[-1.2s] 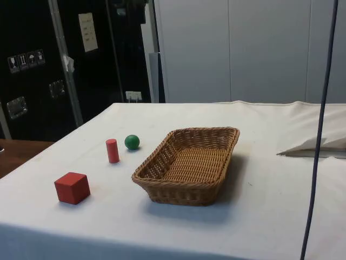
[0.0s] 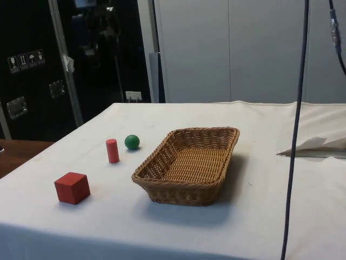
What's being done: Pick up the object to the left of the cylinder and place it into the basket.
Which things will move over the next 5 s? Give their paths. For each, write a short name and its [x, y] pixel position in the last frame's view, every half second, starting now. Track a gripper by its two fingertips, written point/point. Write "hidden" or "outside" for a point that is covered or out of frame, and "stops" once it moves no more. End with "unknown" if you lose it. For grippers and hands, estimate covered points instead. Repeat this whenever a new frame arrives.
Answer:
black robot gripper: [96, 66]/[118, 54] [84, 93]/[109, 77] [72, 116]/[97, 98] [65, 133]/[92, 114] [55, 148]/[84, 129] [46, 166]/[77, 147] [48, 186]/[79, 165] [53, 194]/[82, 172] [57, 194]/[81, 174] [62, 194]/[78, 175] [63, 188]/[79, 169]

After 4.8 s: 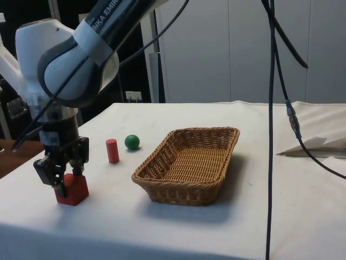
red cube: [71, 189] [74, 175] [76, 161] [79, 147] [94, 138] [118, 134] [144, 133] [168, 141] [180, 148] [184, 155] [188, 162]
black robot gripper: [62, 194]/[78, 175] [65, 179]/[81, 161] [67, 165]/[84, 147] [70, 150]/[87, 133] [86, 141]/[101, 125] [111, 137]/[124, 121] [139, 136]/[149, 120] [164, 144]/[172, 127] [176, 150]/[184, 133] [178, 155]/[188, 138] [181, 159]/[193, 142]

